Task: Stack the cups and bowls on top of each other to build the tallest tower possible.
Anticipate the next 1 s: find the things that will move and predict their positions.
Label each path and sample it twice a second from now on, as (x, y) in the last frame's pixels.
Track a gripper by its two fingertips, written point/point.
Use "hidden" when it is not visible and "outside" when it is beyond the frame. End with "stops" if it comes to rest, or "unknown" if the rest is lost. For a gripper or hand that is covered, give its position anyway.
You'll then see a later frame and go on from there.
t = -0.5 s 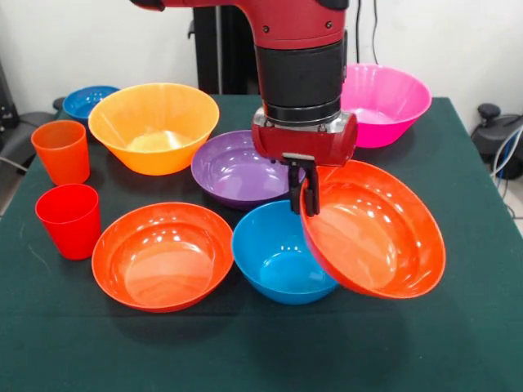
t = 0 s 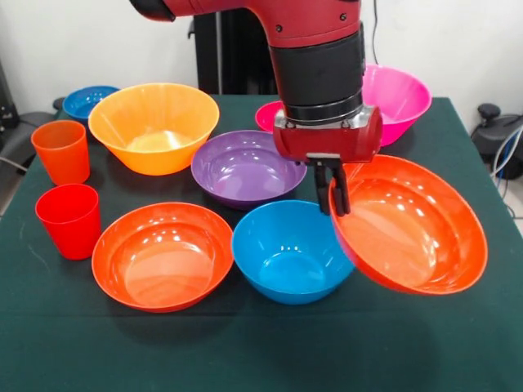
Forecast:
orange bowl: (407, 225) (409, 209) (369, 200)
gripper: (340, 214)/(340, 214) (342, 201)/(342, 201) (310, 194)/(310, 194)

